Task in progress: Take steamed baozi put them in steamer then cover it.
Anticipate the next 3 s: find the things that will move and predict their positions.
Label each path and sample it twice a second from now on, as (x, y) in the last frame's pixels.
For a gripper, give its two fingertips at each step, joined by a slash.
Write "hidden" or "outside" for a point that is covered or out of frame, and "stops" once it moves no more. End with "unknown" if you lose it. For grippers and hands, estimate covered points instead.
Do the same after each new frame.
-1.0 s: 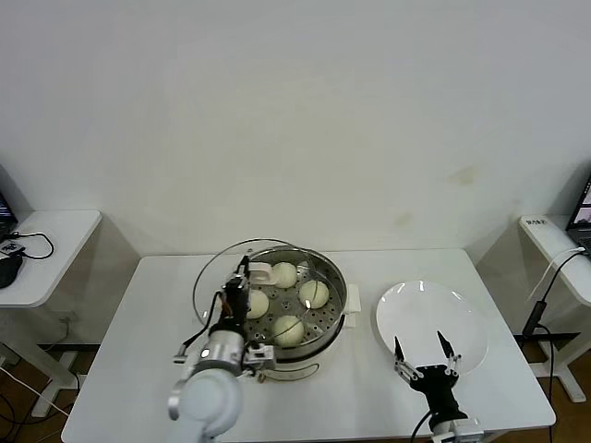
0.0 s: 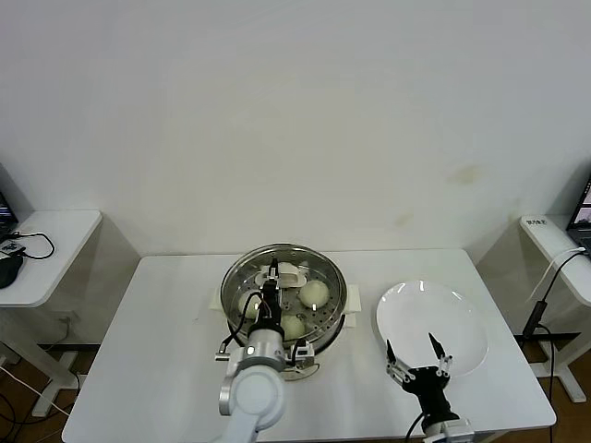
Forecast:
robot's left gripper: (278, 261)/(279, 263) (283, 264)/(283, 266) (284, 267)/(284, 269) (286, 262)/(288, 276) (269, 266)/(278, 293) (210, 287)/(248, 309) (144, 336)/(193, 338)
robot's right gripper: (430, 334)/(391, 339) (428, 334)/(389, 339) (427, 334)/(387, 339) (425, 335)/(386, 340) (423, 337)/(384, 342) (418, 343)/(379, 351) (429, 357)/(389, 368)

